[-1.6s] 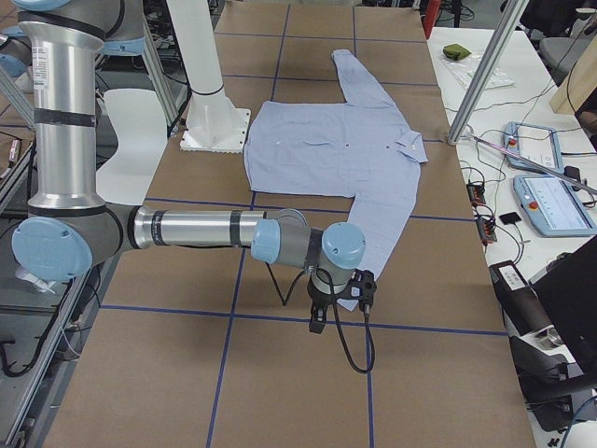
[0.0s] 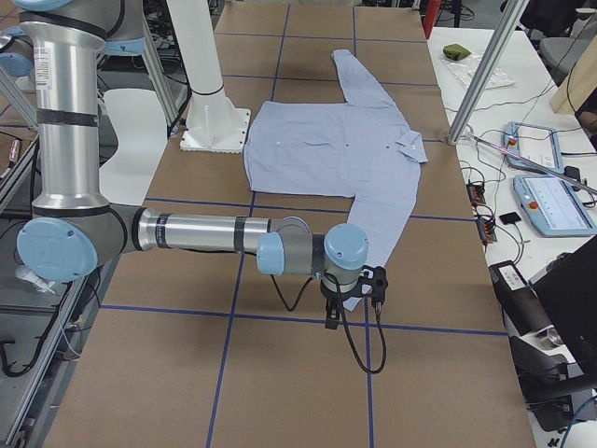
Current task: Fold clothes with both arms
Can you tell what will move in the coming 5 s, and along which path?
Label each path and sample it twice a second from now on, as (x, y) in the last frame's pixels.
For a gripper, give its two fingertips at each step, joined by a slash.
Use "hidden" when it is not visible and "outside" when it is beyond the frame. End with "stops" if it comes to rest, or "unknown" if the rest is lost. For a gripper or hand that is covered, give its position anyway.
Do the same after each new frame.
robot's right gripper: (334, 288)/(331, 321) (336, 287)/(335, 318) (333, 273)/(333, 301) (333, 276)/(333, 303) (333, 280)/(334, 301) (332, 281)/(332, 298) (329, 284)/(330, 299) (328, 287)/(328, 302) (329, 287)/(329, 302) (329, 289)/(329, 300) (331, 294)/(331, 294)

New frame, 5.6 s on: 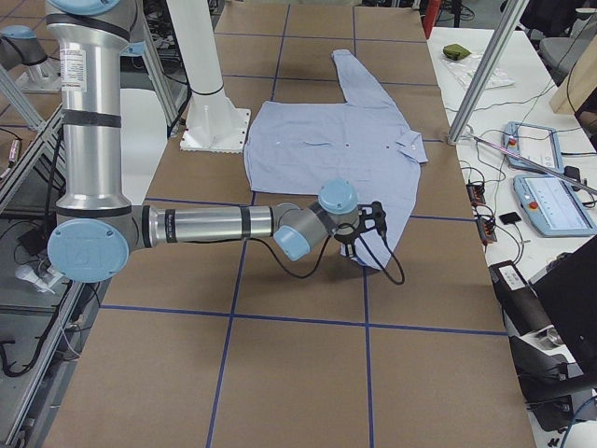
light blue long-sleeved shirt: (344, 157) (342, 151) (340, 147) stops
robot's left gripper: outside outside outside outside outside outside outside outside outside outside/(351, 3) (350, 17)/(353, 22)
robot's right gripper: (352, 239)/(352, 239) (364, 166)/(365, 167) (373, 110)/(373, 110) (376, 97)/(376, 97) (369, 102)/(369, 102) (359, 102)/(359, 102) (357, 105)/(357, 105) (360, 107)/(360, 107) (355, 96)/(361, 107) (357, 91)/(362, 105) (360, 111)/(364, 126)

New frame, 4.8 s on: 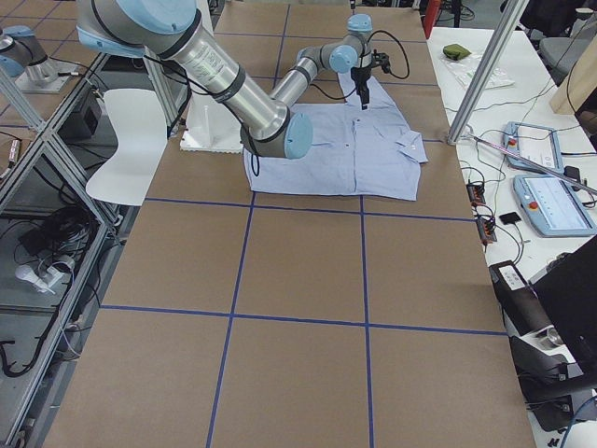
robot's left gripper: (353, 7)/(353, 13) (343, 32)/(348, 37) (339, 45)/(344, 49) (339, 47)/(343, 50) (340, 48)/(343, 50) (339, 49)/(342, 52) (340, 51)/(342, 52) (341, 52)/(341, 52) (344, 48)/(344, 48) (359, 45)/(359, 45) (373, 46)/(373, 46)
robot's right gripper: (360, 100)/(365, 114) (359, 125)/(364, 142) (357, 136)/(362, 153) (356, 136)/(360, 153) (355, 137)/(360, 154) (355, 138)/(360, 155) (355, 139)/(360, 156) (355, 139)/(360, 156) (354, 145)/(359, 162) (349, 169)/(354, 187) (343, 194)/(350, 214)

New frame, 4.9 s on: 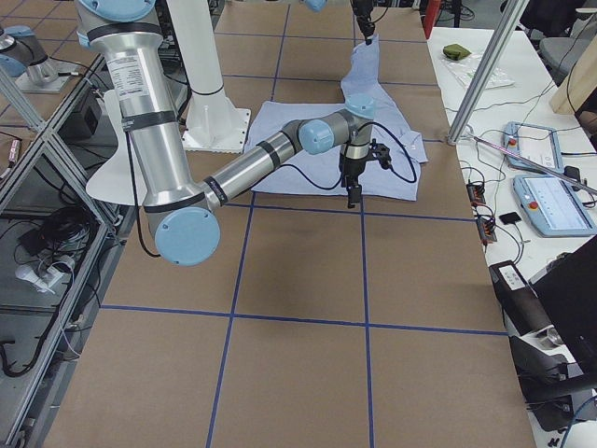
robot's left gripper: (371, 45)/(371, 45) (385, 63)/(385, 63) (390, 77)/(390, 77) (385, 82)/(385, 82) (379, 89)/(379, 89) (365, 112)/(365, 112) (362, 139)/(362, 139) (352, 149)/(353, 151) (348, 146)/(351, 150) (349, 135)/(353, 141) (346, 110)/(348, 115)
robot's right gripper: (343, 191)/(350, 211) (342, 202)/(348, 223) (342, 204)/(348, 225) (342, 204)/(348, 226) (342, 205)/(348, 227) (342, 206)/(348, 227) (342, 205)/(349, 227) (344, 204)/(351, 225) (345, 203)/(351, 224) (346, 195)/(350, 217) (324, 190)/(325, 213)

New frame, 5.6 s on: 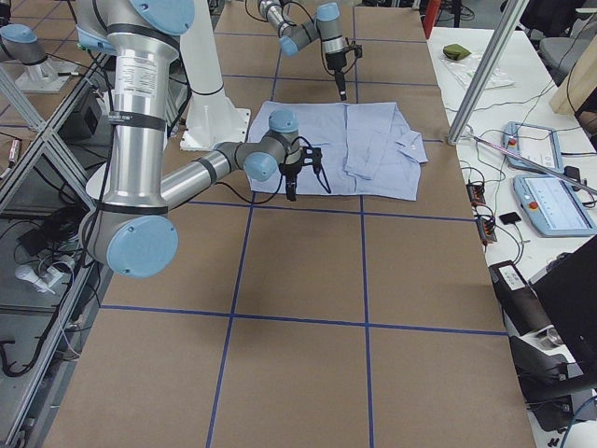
robot's left gripper: (343, 95)/(344, 100) (343, 94)/(344, 100) (343, 95)/(344, 100) (343, 95)/(344, 100) (343, 95)/(344, 100) (343, 95)/(344, 100) (342, 95)/(344, 101) (342, 95)/(343, 101) (336, 89)/(337, 95) (312, 86)/(313, 95) (287, 91)/(289, 100)
robot's right gripper: (290, 178)/(289, 198) (274, 179)/(273, 198) (266, 181)/(265, 199) (261, 184)/(259, 199) (258, 186)/(256, 196) (257, 188)/(256, 192) (256, 188)/(255, 192) (255, 190)/(255, 190) (258, 185)/(258, 186) (261, 180)/(261, 180) (263, 175)/(263, 176)

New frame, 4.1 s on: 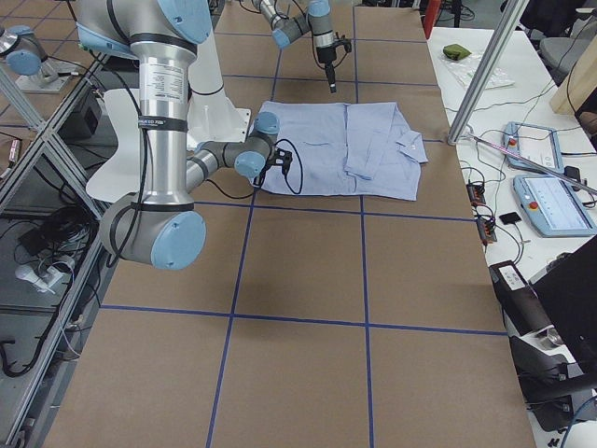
robot's left gripper: (333, 87)/(334, 93) (307, 87)/(308, 96) (283, 92)/(285, 101) (270, 99)/(273, 108) (271, 99)/(272, 106) (271, 98)/(272, 104) (270, 100)/(271, 106) stops
robot's right gripper: (258, 184)/(258, 185) (261, 179)/(261, 179) (263, 175)/(263, 175) stops

